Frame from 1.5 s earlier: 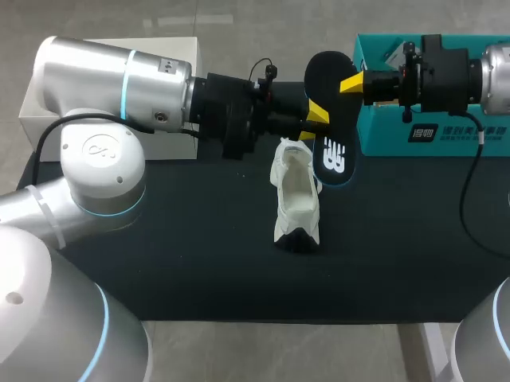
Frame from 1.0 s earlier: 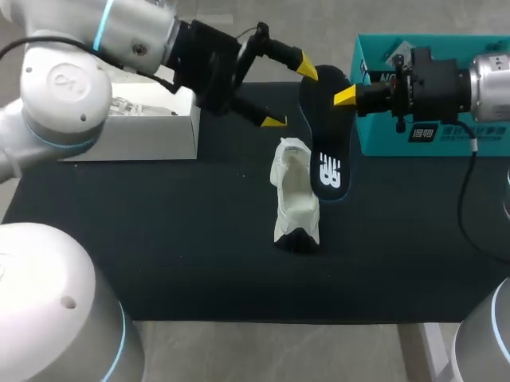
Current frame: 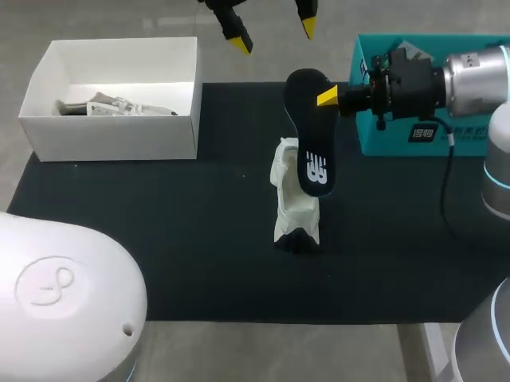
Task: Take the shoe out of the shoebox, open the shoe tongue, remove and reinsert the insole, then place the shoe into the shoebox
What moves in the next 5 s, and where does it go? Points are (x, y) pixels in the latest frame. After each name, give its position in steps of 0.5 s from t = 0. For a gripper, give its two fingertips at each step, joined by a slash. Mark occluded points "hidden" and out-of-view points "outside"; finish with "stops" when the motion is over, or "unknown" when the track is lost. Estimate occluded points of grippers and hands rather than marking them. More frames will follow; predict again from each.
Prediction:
black insole: (312, 130) (312, 127) (312, 125) (312, 123) (321, 119) (327, 113) (319, 107) (313, 111) (310, 113) (308, 116) (308, 119)
robot's left gripper: (308, 37)/(254, 50) (314, 39)/(257, 40) (322, 42)/(264, 41) (328, 41)/(270, 44) (295, 67)/(244, 77) (269, 60)/(231, 84) (286, 59)/(265, 96) (300, 77)/(293, 104) (312, 86)/(311, 97) (311, 88)/(311, 96) (311, 97)/(310, 98)
robot's right gripper: (317, 102)/(318, 104) (318, 95)/(318, 97) (317, 95)/(318, 97) (318, 94)/(318, 96) (328, 95)/(328, 97) (334, 84)/(334, 86) (327, 79)/(327, 81) (319, 82)/(319, 85) (315, 85)/(315, 87) (316, 89)/(315, 91) (317, 88)/(317, 93)

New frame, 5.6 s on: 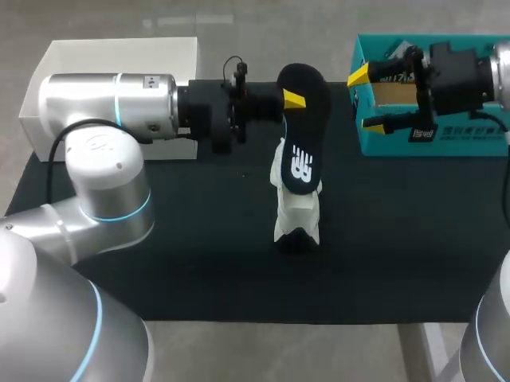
black insole: (304, 126) (302, 130) (296, 133) (295, 136) (297, 135) (297, 139) (294, 149) (291, 159) (286, 186) (281, 216) (284, 219)
robot's left gripper: (304, 105)/(304, 106) (303, 109)/(302, 110) (297, 111)/(297, 112) (295, 114)/(295, 116) (297, 110)/(297, 112) (299, 112)/(298, 113) (299, 112)/(298, 113) (289, 133)/(289, 135) (272, 178)/(272, 180) (269, 204)/(269, 205) (273, 206)/(272, 208)
robot's right gripper: (348, 84)/(360, 122) (352, 94)/(365, 129) (401, 119)/(421, 147) (456, 114)/(481, 142) (468, 122)/(494, 151) stops

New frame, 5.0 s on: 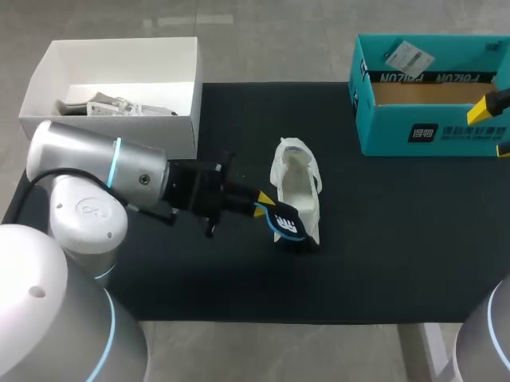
black insole: (284, 219) (284, 209) (290, 204) (297, 199) (301, 196) stops
robot's left gripper: (273, 206)/(272, 208) (283, 201)/(283, 202) (300, 196)/(300, 197) (300, 193)/(300, 194) (300, 191)/(300, 193) (300, 192)/(300, 193) (303, 191)/(303, 192) (303, 194)/(303, 196) (301, 195)/(301, 196) (302, 193)/(302, 195) (305, 187)/(302, 199)

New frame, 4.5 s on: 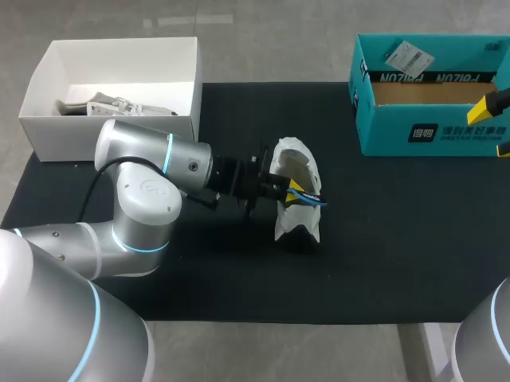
black insole: (304, 195) (304, 196) (304, 196) (303, 197) (302, 200) (299, 198) (298, 195) (298, 192) (298, 190) stops
robot's left gripper: (302, 193)/(302, 195) (305, 187)/(302, 199) (305, 178)/(298, 207) (299, 195)/(299, 197) (296, 197)/(295, 198) (298, 188)/(294, 198) (301, 194)/(297, 202) (298, 199)/(298, 200) (300, 195)/(296, 202) (304, 197)/(299, 206) (298, 199)/(298, 200)

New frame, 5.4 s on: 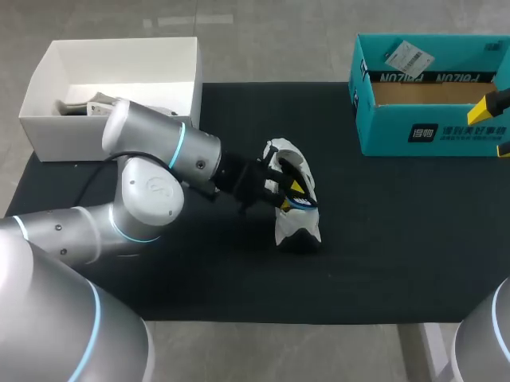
robot's left gripper: (302, 194)/(298, 203) (301, 198)/(298, 204) (297, 200)/(297, 200) (300, 191)/(293, 205) (297, 208)/(296, 208) (298, 203)/(297, 205) (299, 190)/(292, 204) (297, 196)/(297, 196) (300, 192)/(300, 192) (300, 199)/(300, 199) (302, 215)/(302, 215)

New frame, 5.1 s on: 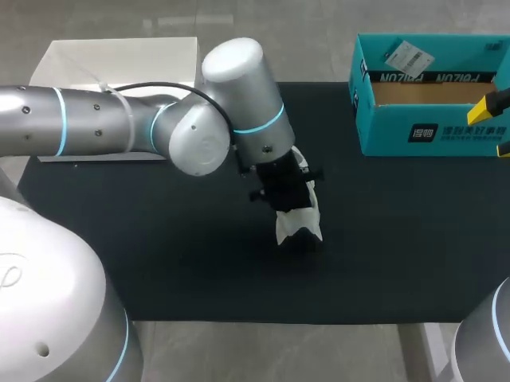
robot's left gripper: (301, 218)/(301, 218) (307, 214)/(307, 214) (303, 223)/(303, 223) (308, 216)/(308, 216) (300, 213)/(300, 213) (304, 201)/(304, 201) (301, 182)/(301, 182) (298, 179)/(293, 181) (307, 177)/(281, 185) (315, 168)/(280, 180) (300, 156)/(287, 163)

